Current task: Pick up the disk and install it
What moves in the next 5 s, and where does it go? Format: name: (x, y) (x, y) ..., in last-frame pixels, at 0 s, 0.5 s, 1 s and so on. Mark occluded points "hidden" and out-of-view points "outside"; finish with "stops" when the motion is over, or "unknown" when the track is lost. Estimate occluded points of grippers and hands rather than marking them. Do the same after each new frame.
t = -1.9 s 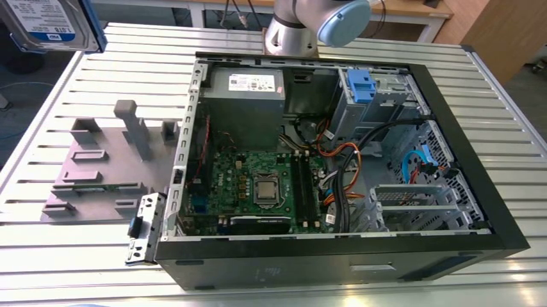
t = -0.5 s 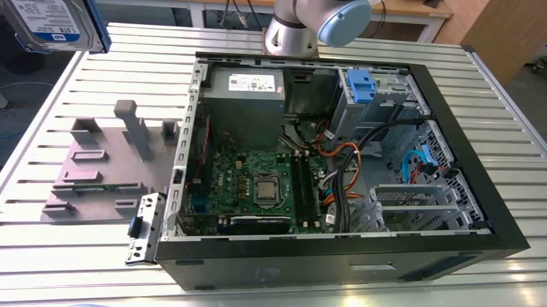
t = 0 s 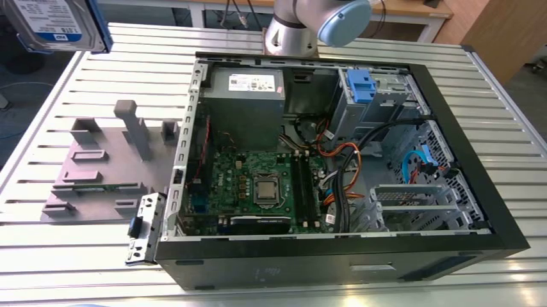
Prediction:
hard disk in blue caddy: (55, 13) (57, 13) (59, 13) (62, 13) (64, 13) (66, 13) (68, 13) (70, 13) (72, 14) (74, 14) (77, 14)

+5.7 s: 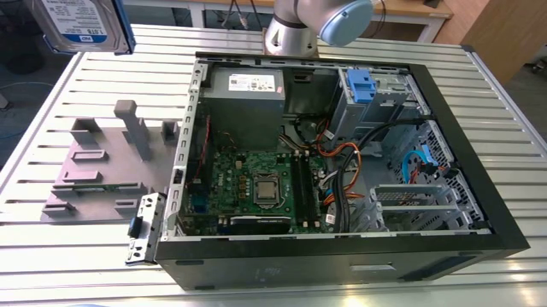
hard disk in blue caddy: (80, 14) (82, 14) (84, 14) (86, 14) (88, 14) (90, 14) (92, 14) (94, 14) (96, 14) (99, 14) (101, 14)

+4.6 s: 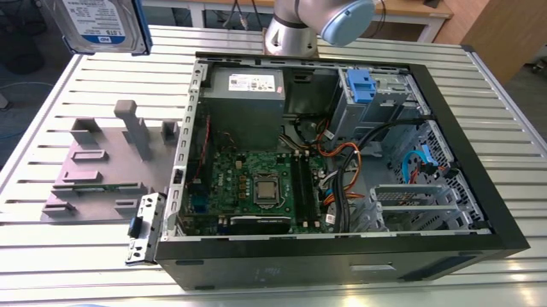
hard disk in blue caddy: (99, 14) (101, 14) (103, 14) (105, 14) (107, 14) (109, 14) (111, 14) (113, 14) (115, 14) stops

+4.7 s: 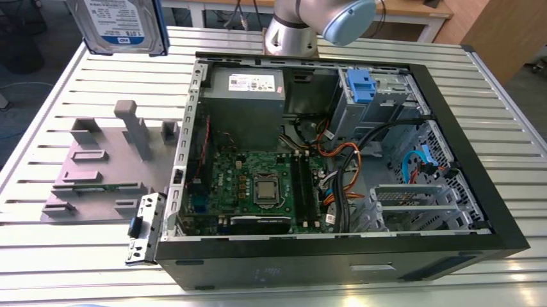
hard disk in blue caddy: (118, 14) (120, 14) (122, 14) (124, 14) (126, 14) (127, 15) (129, 15) (131, 15) (133, 15) stops

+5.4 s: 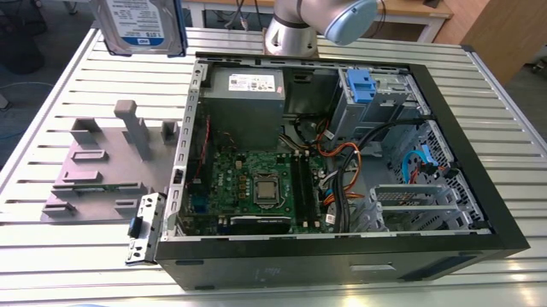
hard disk in blue caddy: (138, 15) (140, 15) (142, 15) (143, 15) (145, 15) (147, 15) (148, 15) (150, 15) stops

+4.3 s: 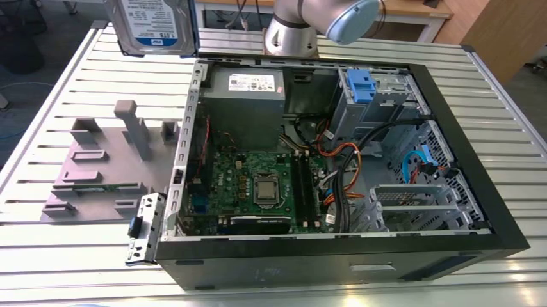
hard disk in blue caddy: (152, 15) (154, 15) (155, 15) (157, 15) (158, 15) (160, 15) (161, 15) (163, 15) stops

